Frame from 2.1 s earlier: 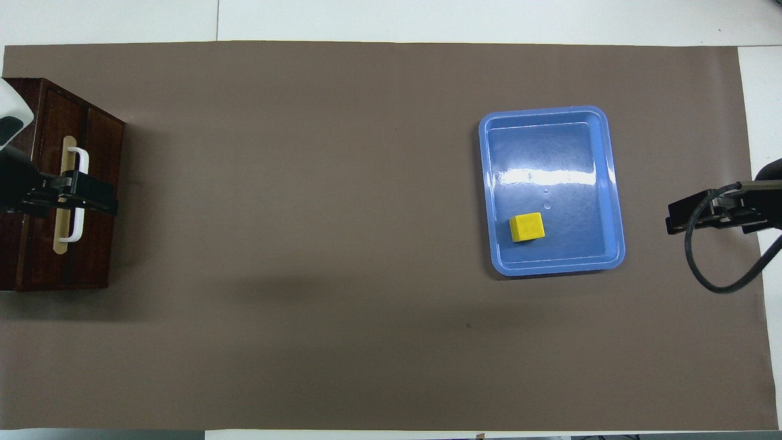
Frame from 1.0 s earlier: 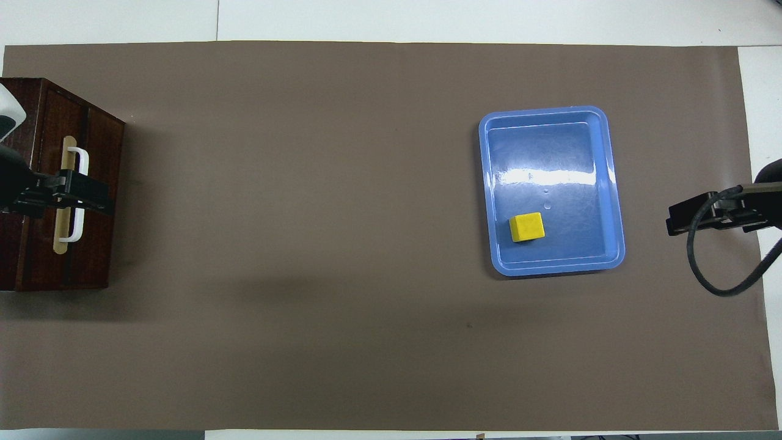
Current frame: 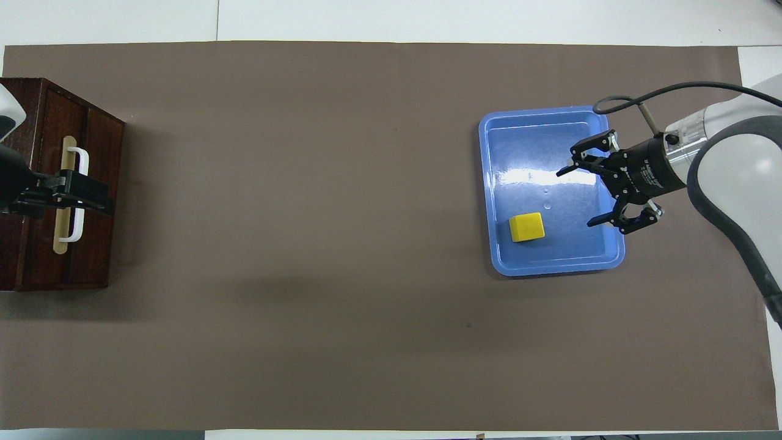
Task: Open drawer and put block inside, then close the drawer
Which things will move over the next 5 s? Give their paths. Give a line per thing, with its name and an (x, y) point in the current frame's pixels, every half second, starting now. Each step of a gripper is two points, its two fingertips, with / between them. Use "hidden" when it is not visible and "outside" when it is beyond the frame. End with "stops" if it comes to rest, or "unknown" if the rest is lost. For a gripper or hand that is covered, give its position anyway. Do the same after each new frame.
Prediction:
yellow block: (527, 227) (527, 227) (527, 227) (527, 227) (527, 227) (527, 229) (524, 216) (511, 184) (459, 170) (389, 173) (362, 180)
wooden drawer with white handle: (17, 188) (17, 188) (17, 188) (17, 188) (17, 188) (26, 188) (52, 188) (90, 188) stops
robot's left gripper: (104, 205)/(38, 208) (104, 205)/(38, 208) (95, 181)/(24, 181) (116, 177)/(54, 169) (115, 174)/(57, 166) (131, 185)/(76, 179) (198, 178)/(146, 174) (213, 179)/(160, 177) (251, 149)/(207, 183) (296, 141)/(290, 196) (330, 138)/(335, 194)
robot's right gripper: (587, 220)/(559, 174) (560, 222)/(545, 176) (556, 240)/(541, 197) (546, 241)/(532, 199) (542, 249)/(528, 208) (533, 242)/(524, 217) (534, 234)/(526, 210) (516, 196)/(508, 169) (468, 183)/(461, 154) (387, 189)/(384, 158) (366, 196)/(363, 165)

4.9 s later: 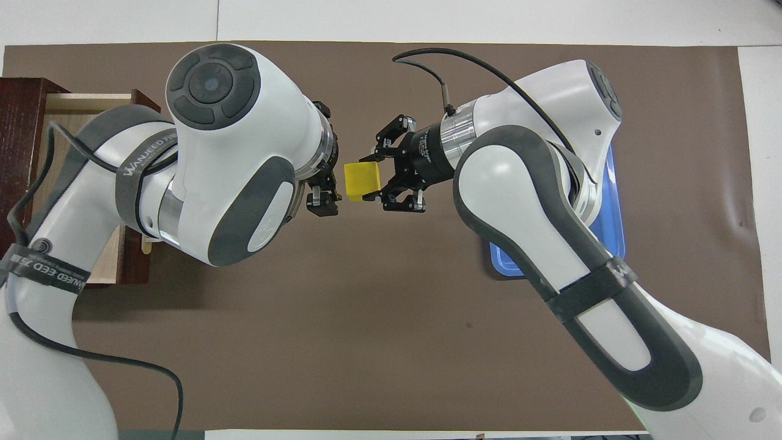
yellow block: (362, 180) (362, 179) (362, 179) (329, 171) (218, 157) (89, 164) (94, 183) (86, 193) (92, 195) (61, 197) hidden
wooden drawer with white handle: (90, 188) (90, 188) (90, 188) (90, 188) (90, 188) (90, 188) (90, 188) (90, 188) (90, 188) (67, 188) (27, 188)
robot's left gripper: (329, 139)/(332, 195) (348, 156)/(352, 210) (347, 167)/(351, 198) (338, 165)/(342, 197) (187, 135)/(186, 171) (76, 147)/(73, 179) (81, 167)/(78, 197) (72, 155)/(68, 204) (152, 149)/(149, 202) (127, 163)/(122, 213) (61, 164)/(54, 214)
robot's right gripper: (367, 196)/(364, 165) (367, 195)/(364, 164) (366, 197)/(363, 166) (365, 198)/(362, 162) (400, 185)/(397, 130) (518, 178)/(499, 123) (616, 192)/(567, 159) (706, 176)/(642, 171) (736, 209)/(665, 207) (719, 197)/(654, 195) (718, 195)/(654, 192)

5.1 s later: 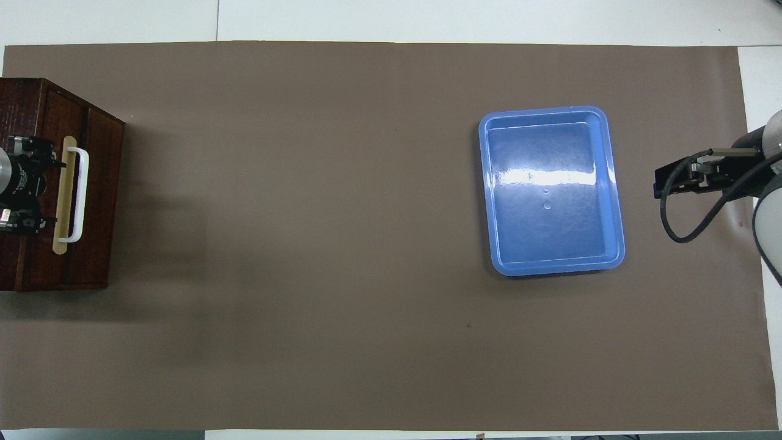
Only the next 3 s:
robot's left gripper: (54, 164)/(45, 215) (58, 153)/(38, 203) (118, 191)/(63, 226) (126, 206)/(64, 223) (126, 206)/(64, 218) stops

